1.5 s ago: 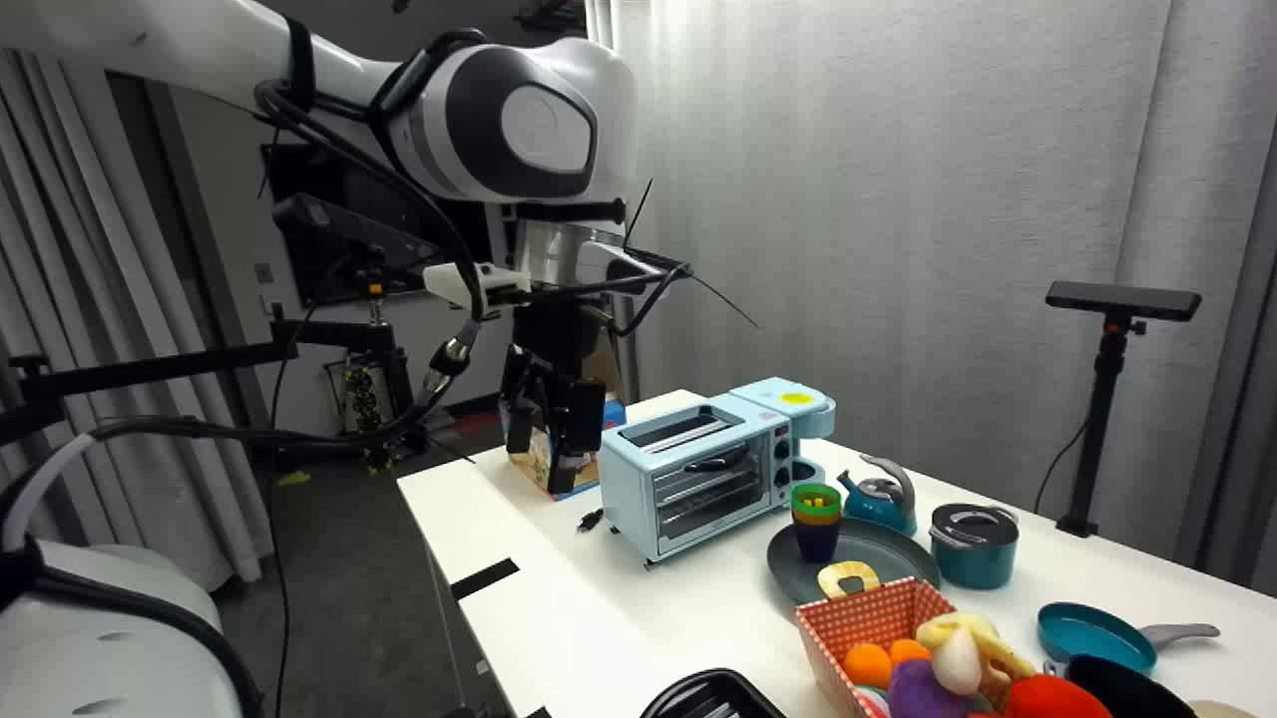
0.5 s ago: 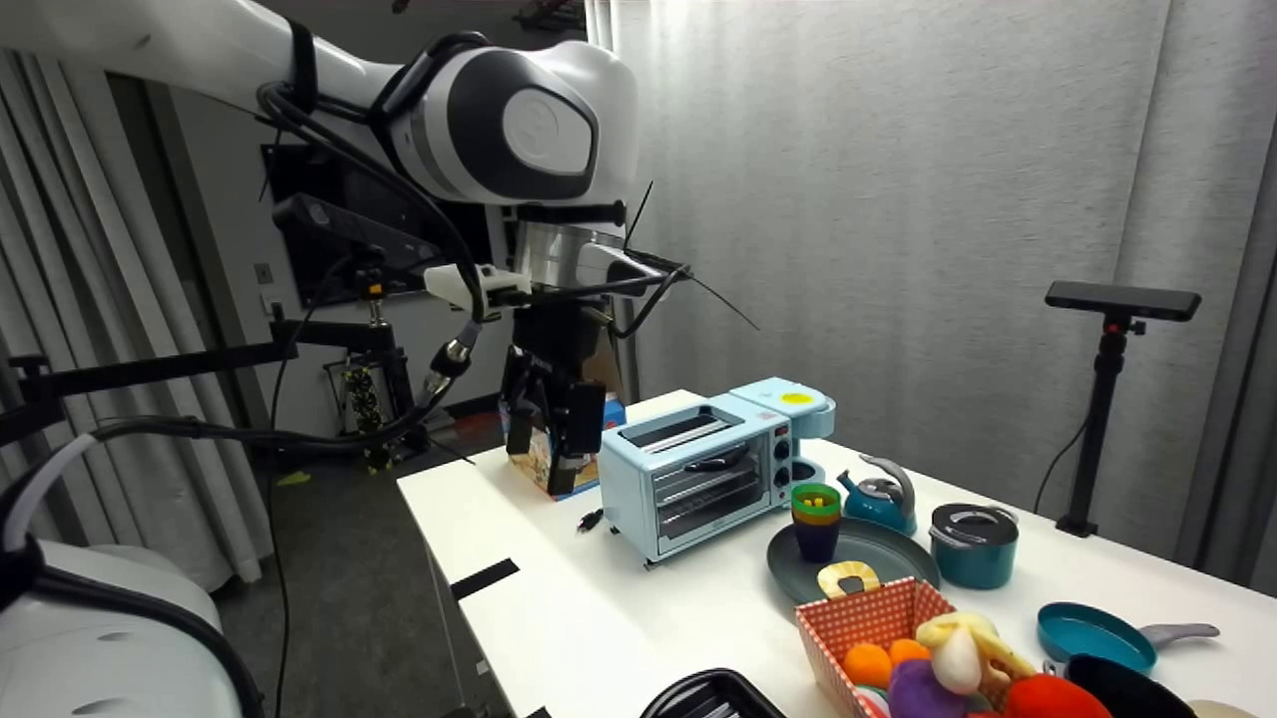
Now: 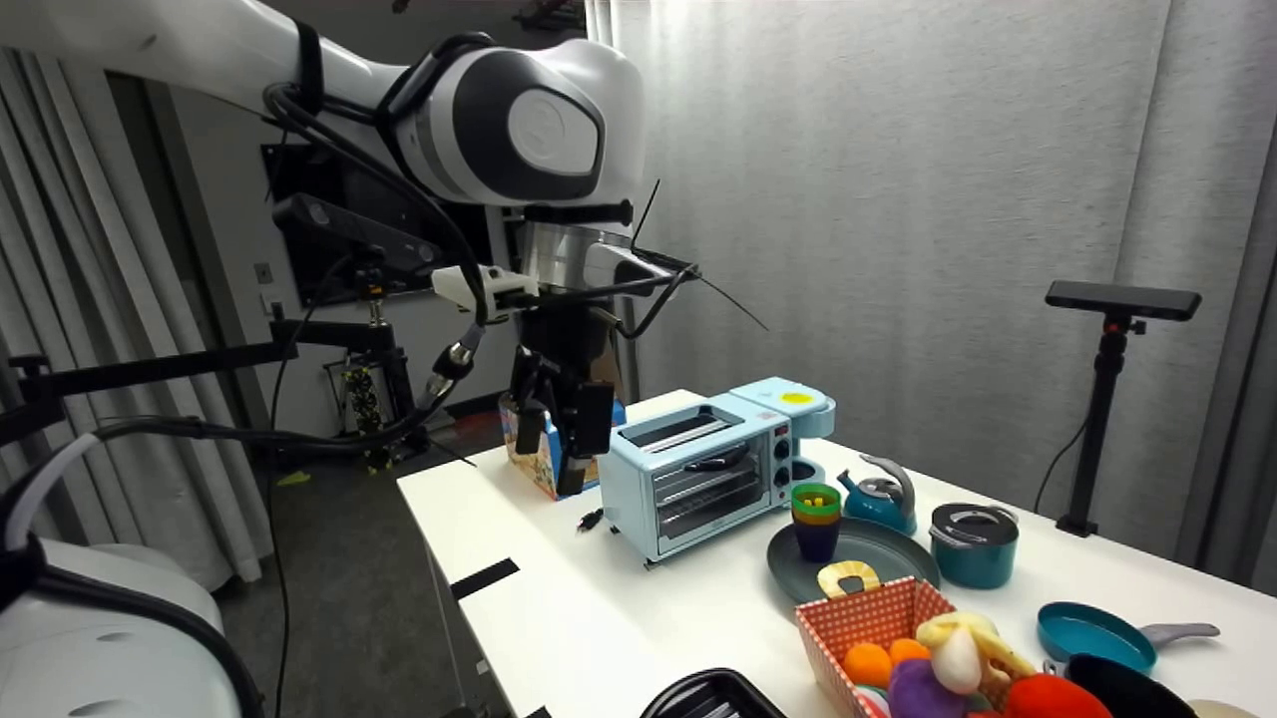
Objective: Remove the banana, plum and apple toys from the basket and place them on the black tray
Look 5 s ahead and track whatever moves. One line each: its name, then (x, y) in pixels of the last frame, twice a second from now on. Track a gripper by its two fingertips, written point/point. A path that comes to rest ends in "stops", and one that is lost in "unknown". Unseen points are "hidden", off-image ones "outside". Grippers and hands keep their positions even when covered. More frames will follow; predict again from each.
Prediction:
gripper: (570, 492)/(531, 455) (652, 492)/(611, 455) (768, 491)/(724, 453) (802, 477)/(759, 441) (801, 484)/(758, 446) (821, 502)/(777, 460) (892, 523)/(840, 477) (947, 536)/(892, 488) (975, 572)/(919, 521) (978, 610)/(919, 558) (982, 628)/(906, 581)

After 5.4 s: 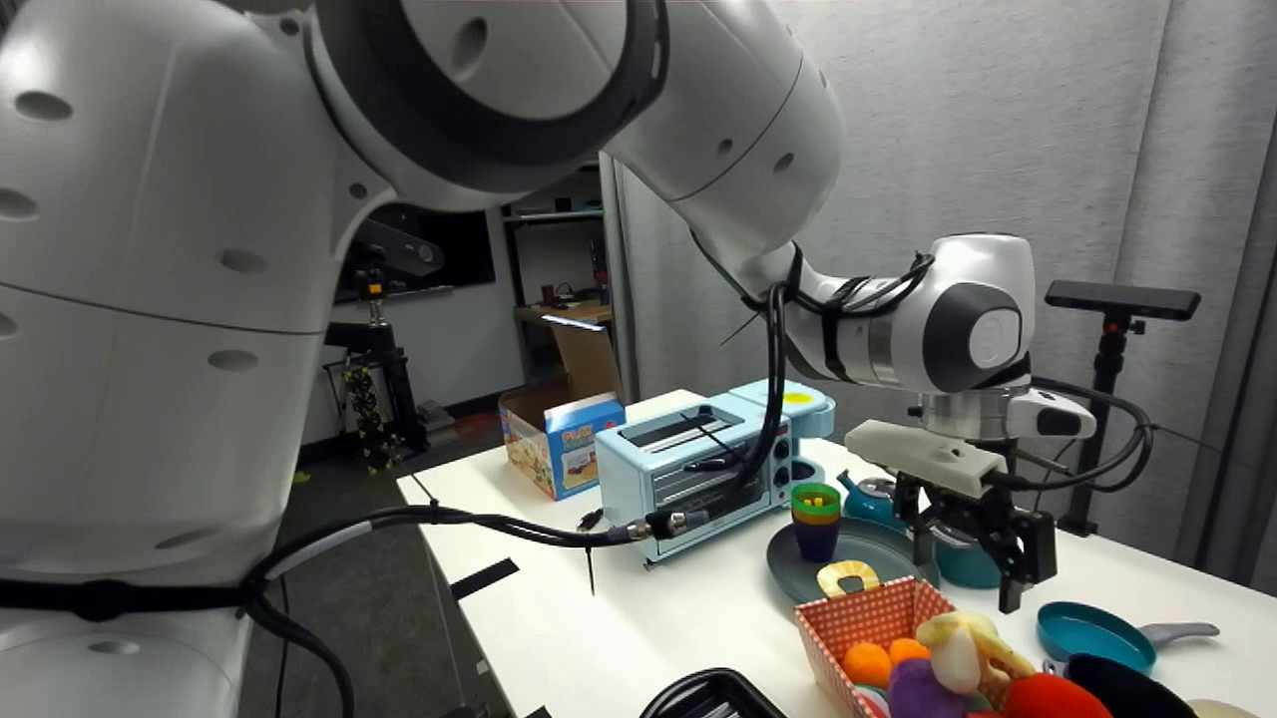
yellow plush banana: (970, 654) (970, 654) (968, 656) (961, 649) (892, 606) (806, 627) (803, 670) (804, 703) hidden hidden hidden
gripper: (1009, 611)/(929, 569) (1008, 643)/(928, 598) (1000, 660)/(935, 621) (988, 647)/(965, 633) (919, 603)/(910, 598) (824, 625)/(816, 620) (815, 680)/(807, 674) outside/(808, 699) outside/(795, 671) (918, 649)/(843, 601) (967, 598)/(892, 555)

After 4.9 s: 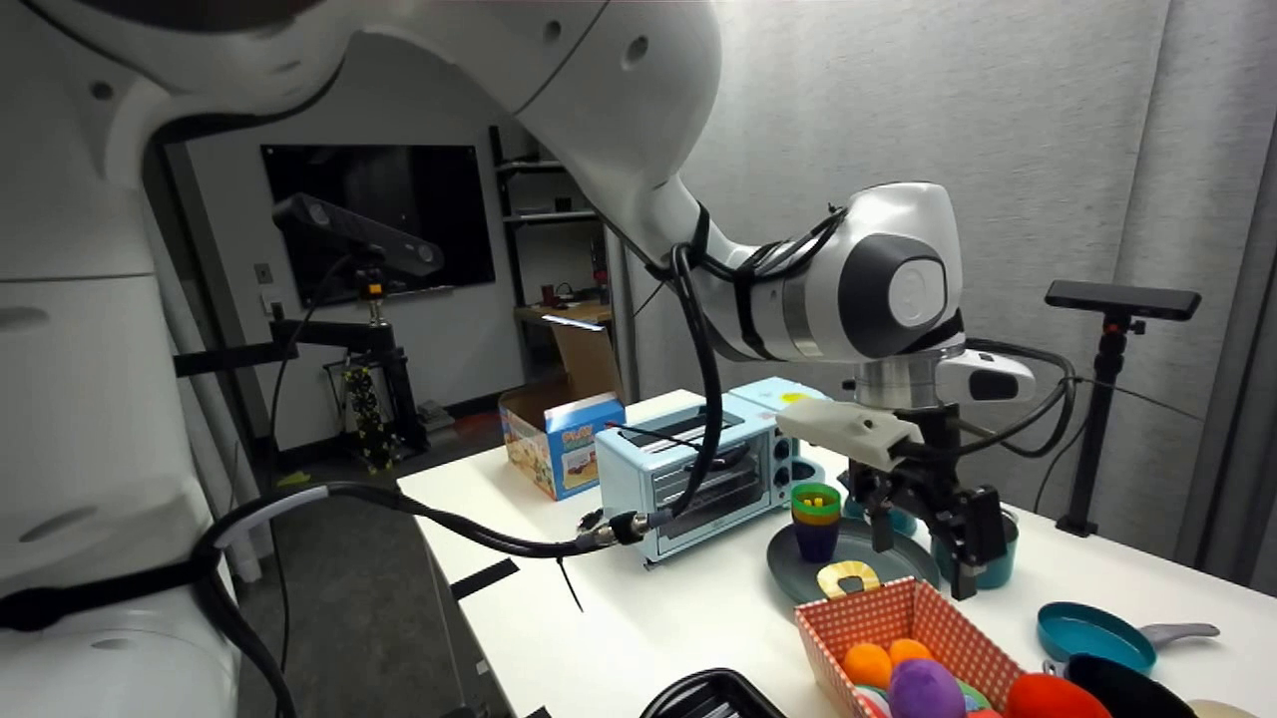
purple plush plum: (926, 694) (926, 694) (926, 694) (926, 694) (924, 692) (913, 666) (845, 654) (820, 668) (794, 680) (748, 699) (716, 703)
gripper: (964, 596)/(889, 554) (981, 639)/(906, 593) (994, 685)/(922, 633) outside/(907, 664) outside/(915, 687) (930, 677)/(911, 661) (842, 662)/(825, 646) (815, 691)/(797, 675) (808, 690)/(789, 674) (809, 703)/(762, 664) (843, 694)/(781, 645)

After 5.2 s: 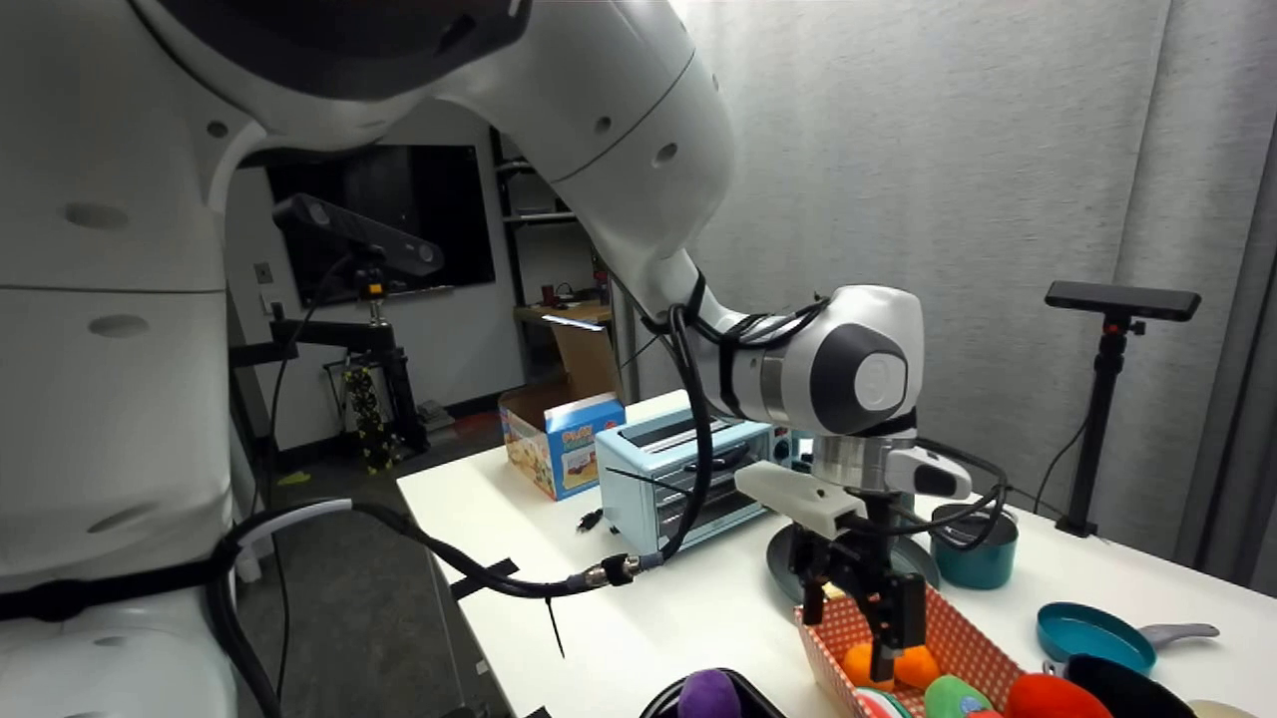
red plush apple: (1054, 706) (1054, 706) (1054, 706) (1054, 706) (1043, 707) (1025, 698) (997, 670) (909, 603) (838, 610) (791, 673) (773, 696)
red and green plush strawberry: (964, 708) (964, 708) (964, 708) (964, 708) (952, 703) (940, 697) (933, 693) stops
gripper: (880, 678)/(816, 628) (1011, 643)/(935, 588) (1076, 638)/(993, 583) (1127, 695)/(1037, 632) outside/(1026, 669) outside/(1024, 706) (1016, 682)/(998, 667) (917, 597)/(901, 587) (847, 609)/(833, 599) (797, 682)/(783, 669) (777, 706)/(762, 693)

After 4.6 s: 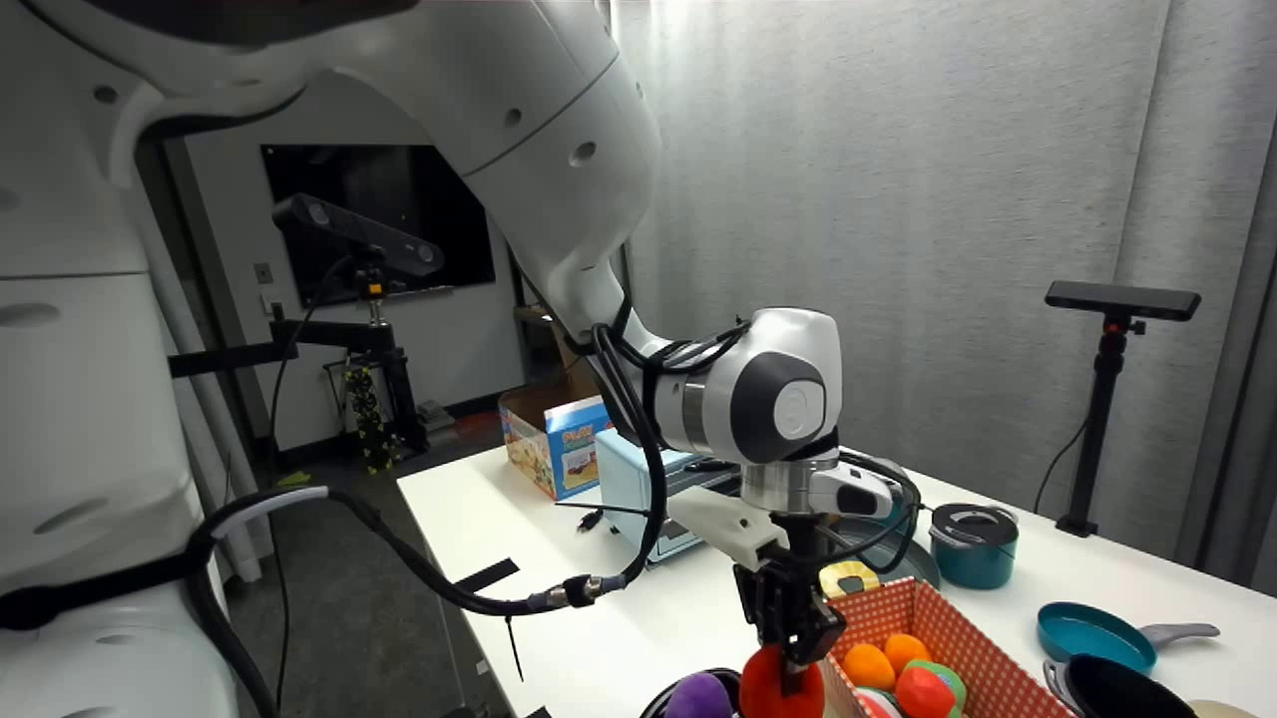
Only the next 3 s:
red plush apple: (782, 686) (771, 698) (760, 710) stops
gripper: (790, 690)/(775, 677) (777, 710)/(760, 696) (799, 714)/(747, 672) (815, 700)/(753, 651) (845, 637)/(780, 597) (861, 577)/(792, 545) (859, 568)/(790, 536)

